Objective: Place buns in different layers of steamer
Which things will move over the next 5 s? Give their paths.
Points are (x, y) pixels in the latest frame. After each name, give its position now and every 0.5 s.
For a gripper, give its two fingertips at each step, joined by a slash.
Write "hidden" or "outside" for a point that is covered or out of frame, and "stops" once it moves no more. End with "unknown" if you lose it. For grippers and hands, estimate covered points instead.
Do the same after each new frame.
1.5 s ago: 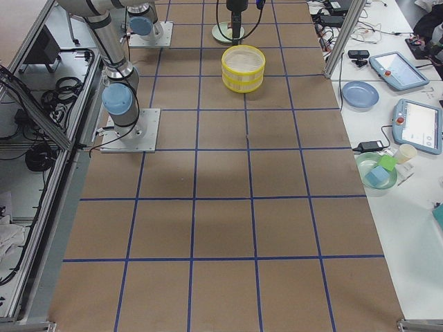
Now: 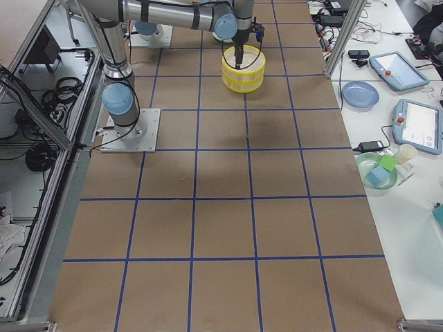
yellow steamer layer with white liner: (243, 64) (243, 64) (243, 65) (242, 73) (242, 81) (241, 86) (240, 89) (240, 87) (241, 82) (241, 74) (242, 66)
robot's left gripper: (235, 5)/(239, 13) (232, 20)/(236, 28) (231, 30)/(235, 39) (233, 36)/(235, 39) (238, 28)/(239, 29) (246, 26)/(247, 27) (252, 43)/(253, 43) (244, 60)/(246, 60) (243, 55)/(250, 58) (247, 36)/(254, 42) (245, 10)/(246, 19)
robot's right gripper: (237, 57)/(237, 69) (241, 73)/(241, 83) (241, 78)/(241, 80) (243, 71)/(243, 72) (247, 87)/(248, 89) (250, 103)/(250, 104) (249, 104)/(250, 105) (249, 103)/(249, 105) (248, 98)/(249, 99) (243, 81)/(243, 82) (240, 74)/(240, 75)

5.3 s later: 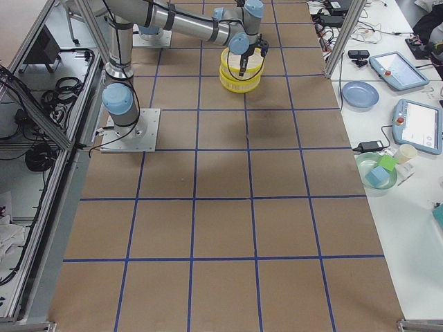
robot's left gripper: (238, 13)/(238, 21) (234, 21)/(233, 28) (232, 28)/(232, 31) (237, 23)/(237, 24) (244, 20)/(245, 20) (244, 31)/(245, 32) (240, 46)/(241, 47) (237, 48)/(243, 50) (241, 39)/(248, 42) (248, 7)/(249, 14) outside
robot's right gripper: (241, 75)/(241, 76) (241, 76)/(241, 77) (240, 76)/(240, 77) (239, 77)/(239, 78) (240, 76)/(239, 79) (245, 51)/(244, 63) (239, 30)/(239, 42) (235, 29)/(235, 41) stops

